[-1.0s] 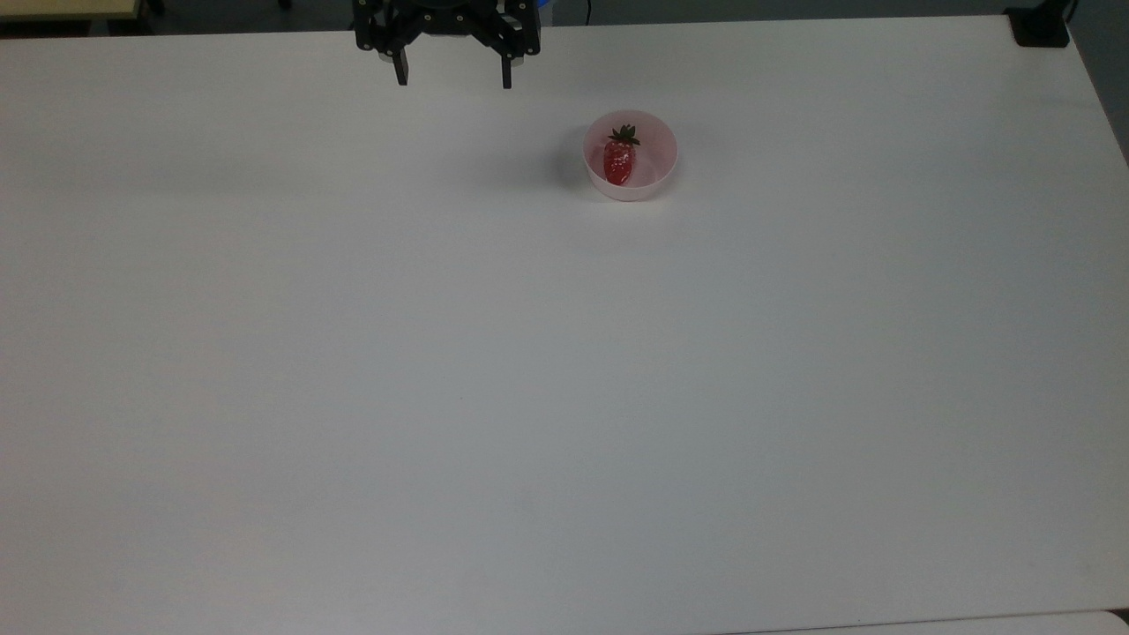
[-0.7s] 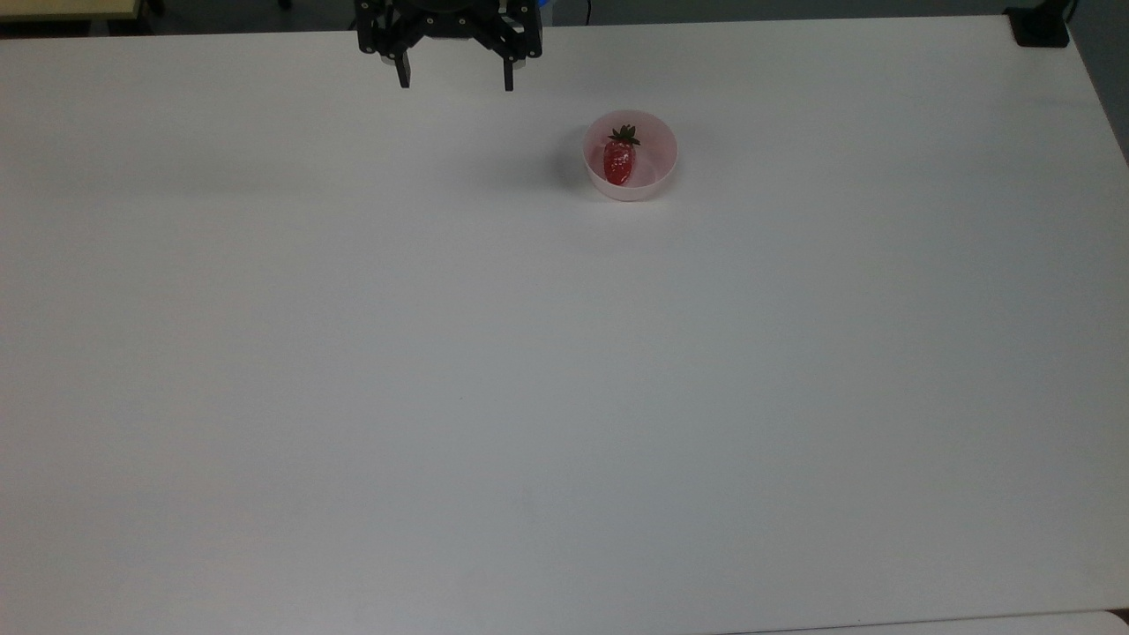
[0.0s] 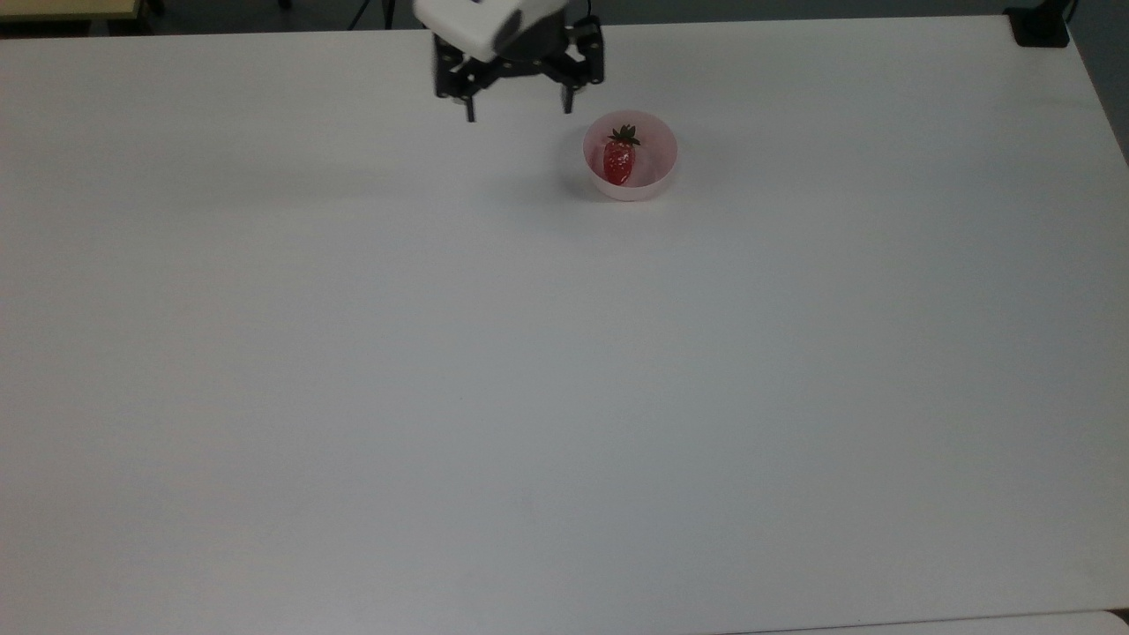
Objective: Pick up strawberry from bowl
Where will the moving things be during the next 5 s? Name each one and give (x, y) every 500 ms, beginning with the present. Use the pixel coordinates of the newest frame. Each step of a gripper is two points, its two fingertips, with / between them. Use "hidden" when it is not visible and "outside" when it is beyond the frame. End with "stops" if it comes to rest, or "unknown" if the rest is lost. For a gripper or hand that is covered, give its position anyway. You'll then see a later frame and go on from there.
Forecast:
gripper: (476, 112)/(564, 104) (566, 135)/(634, 116) (581, 151)/(634, 133) (598, 167)/(648, 149) (599, 168)/(650, 149) (600, 153)/(654, 135) (604, 138)/(651, 120) (591, 137)/(635, 119) (593, 139)/(625, 126) (596, 139)/(616, 131) (601, 116)/(622, 107)

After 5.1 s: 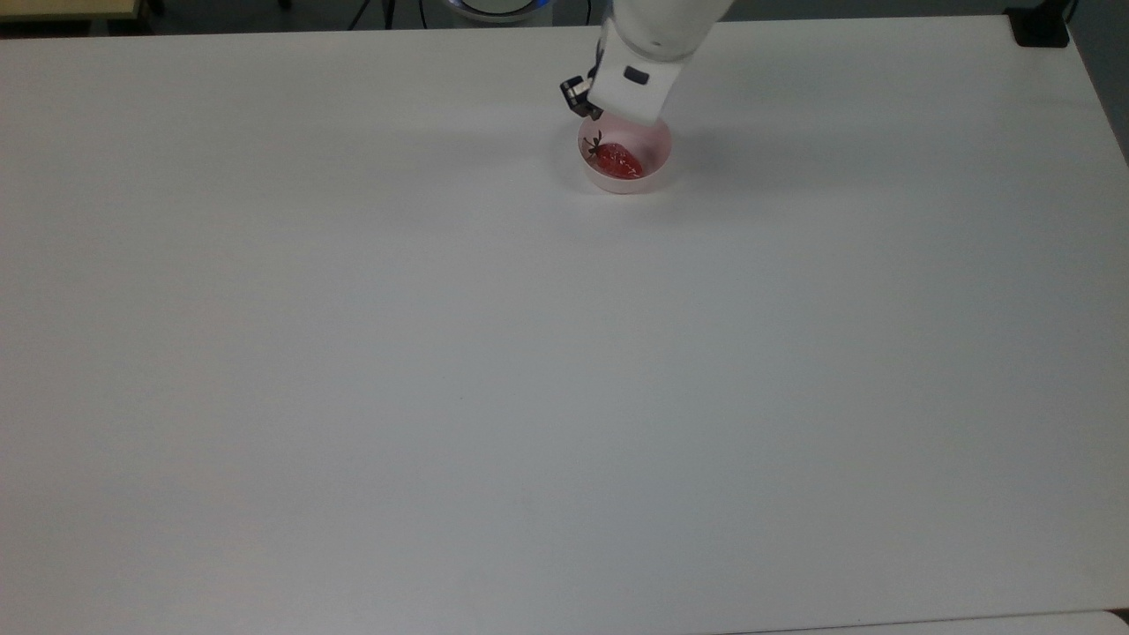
red strawberry: (614, 159) (614, 159) (614, 159) (614, 159) (610, 161) (607, 161) (608, 156) (609, 135) (445, 177) (392, 208) (392, 220)
gripper: (594, 112)/(616, 103) (582, 122)/(616, 107) (604, 144)/(638, 127) (587, 153)/(634, 127) (585, 159)/(622, 137) (581, 157)/(603, 144) (583, 157)/(604, 144) (593, 130)/(617, 116) (439, 168)/(467, 159) (376, 205)/(404, 197) (332, 187)/(414, 198)

